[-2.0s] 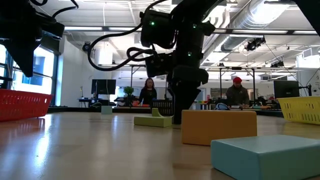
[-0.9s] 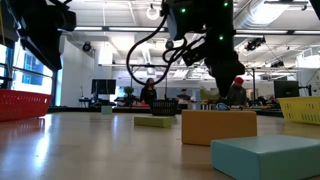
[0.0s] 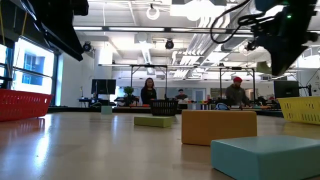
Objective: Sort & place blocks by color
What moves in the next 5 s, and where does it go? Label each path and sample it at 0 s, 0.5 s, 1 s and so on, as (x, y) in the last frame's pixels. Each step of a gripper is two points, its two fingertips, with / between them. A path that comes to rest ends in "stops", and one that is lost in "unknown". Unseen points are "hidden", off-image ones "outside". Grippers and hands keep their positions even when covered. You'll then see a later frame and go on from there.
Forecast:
green arch block: (269, 69) (297, 82) (309, 86) hidden hidden hidden hidden hidden hidden hidden hidden
robot's left gripper: (82, 60)/(82, 54) (83, 59)/(82, 54) (83, 59)/(82, 54) (83, 59)/(82, 54) (83, 59)/(82, 54) (92, 60)/(94, 57) (115, 55)/(120, 54) (111, 58)/(118, 57) (108, 73)/(114, 73) (107, 92)/(114, 92) (106, 96)/(113, 96)
robot's right gripper: (276, 74)/(280, 73) (313, 89)/outside outside outside (294, 82)/(308, 82) (251, 62)/(259, 67) (245, 59)/(253, 64) stops

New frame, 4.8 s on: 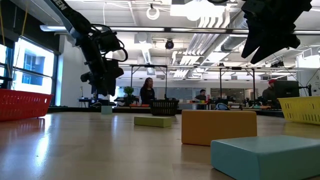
small blue cube: (106, 110) (106, 110) (106, 110) (107, 110) (106, 107) (94, 91) (57, 75) (34, 67) (32, 79) (30, 96) hidden
robot's left gripper: (106, 95)/(113, 96) (106, 96)/(113, 96) (103, 106)/(110, 108) (105, 112)/(110, 114) (107, 110)/(110, 111) (100, 91)/(102, 91) (57, 72)/(57, 69) (31, 72)/(32, 72) (30, 79)/(30, 80) (30, 82)/(30, 85) (24, 81)/(22, 84)
robot's right gripper: (243, 58)/(251, 63) (243, 58)/(251, 63) (243, 58)/(251, 63) (242, 58)/(251, 63) (241, 57)/(249, 62) (222, 39)/(227, 46) (219, 36)/(225, 44) (220, 39)/(226, 47) (226, 67)/(230, 72) (203, 54)/(205, 62) (183, 29)/(186, 38)

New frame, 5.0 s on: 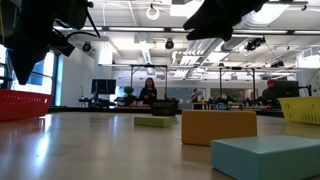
orange rectangular block: (219, 127) (219, 127) (219, 127) (219, 127) (219, 127) (219, 127) (219, 127) (219, 127) (217, 124) (200, 104) (173, 76)
robot's left gripper: (24, 81)/(22, 84) (45, 71)/(44, 72) (74, 69)/(73, 68) (75, 69)/(74, 68) stops
robot's right gripper: (183, 29)/(186, 38) (163, 23)/(167, 31) (176, 26)/(177, 41) (177, 15)/(178, 34) (189, 18)/(190, 36) (213, 61)/(210, 72) (225, 94)/(217, 98) (220, 113)/(216, 114) (219, 142)/(217, 139) (199, 107)/(200, 106) (170, 77)/(172, 77)

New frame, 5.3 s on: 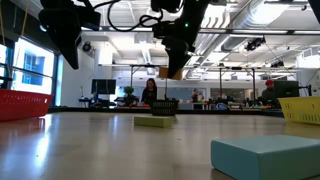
orange rectangular block: (170, 73) (167, 79) (164, 84) (167, 94) hidden hidden hidden hidden hidden hidden hidden
robot's left gripper: (77, 69)/(75, 68) (87, 67)/(84, 65) (92, 65)/(89, 63) (94, 64)/(91, 62) (90, 65)/(87, 61) (75, 61)/(70, 53) (40, 65)/(20, 56) (8, 72)/outside (9, 69)/outside outside outside
robot's right gripper: (170, 78)/(172, 77) (167, 77)/(169, 76) (160, 83)/(163, 83) (165, 99)/(168, 98) (168, 100)/(173, 97) (167, 84)/(172, 82) (166, 83)/(171, 81) (170, 83)/(175, 80) (178, 82)/(182, 79) (179, 69)/(184, 66) (182, 69)/(186, 67)

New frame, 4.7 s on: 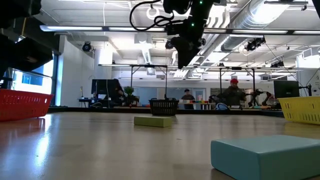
small orange block: hidden hidden (28, 118) (72, 115) (117, 99) (146, 80) (151, 70) (153, 74) (157, 83) (155, 86) (154, 85)
robot's left gripper: outside outside (11, 122)/outside (81, 115)/(71, 117) (129, 96)/(125, 100) (151, 75)/(152, 77) (151, 63)/(154, 64) (154, 72)/(157, 73) (157, 81)/(159, 82) (156, 84)/(158, 84) (155, 84)/(157, 84)
robot's right gripper: (180, 69)/(185, 66) (183, 70)/(187, 67) (183, 70)/(188, 67) (185, 63)/(190, 60) (186, 60)/(191, 58) (185, 52)/(190, 49) (183, 49)/(190, 45) (180, 50)/(187, 47) (185, 61)/(188, 57) (175, 62)/(179, 63) (169, 58)/(175, 60)

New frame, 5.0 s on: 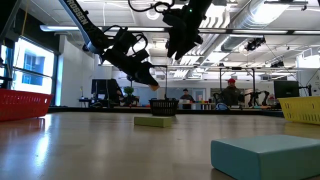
small orange block: (154, 85) (155, 82) (154, 95) (156, 98) hidden hidden hidden hidden hidden hidden hidden
robot's left gripper: (155, 84)/(157, 84) (156, 80)/(158, 80) (154, 95)/(156, 95) (156, 96)/(159, 96) (153, 91)/(157, 90) (137, 80)/(138, 77) (121, 70)/(119, 62) (109, 57)/(105, 48) (112, 52)/(108, 44) stops
robot's right gripper: (169, 58)/(175, 60) (161, 54)/(170, 57) (161, 50)/(170, 54) (160, 47)/(170, 51) (160, 44)/(170, 49) (156, 35)/(167, 42) (151, 18)/(164, 28) (145, 40)/(158, 46) (144, 74)/(157, 77) (144, 105)/(157, 104) (145, 129)/(158, 126)

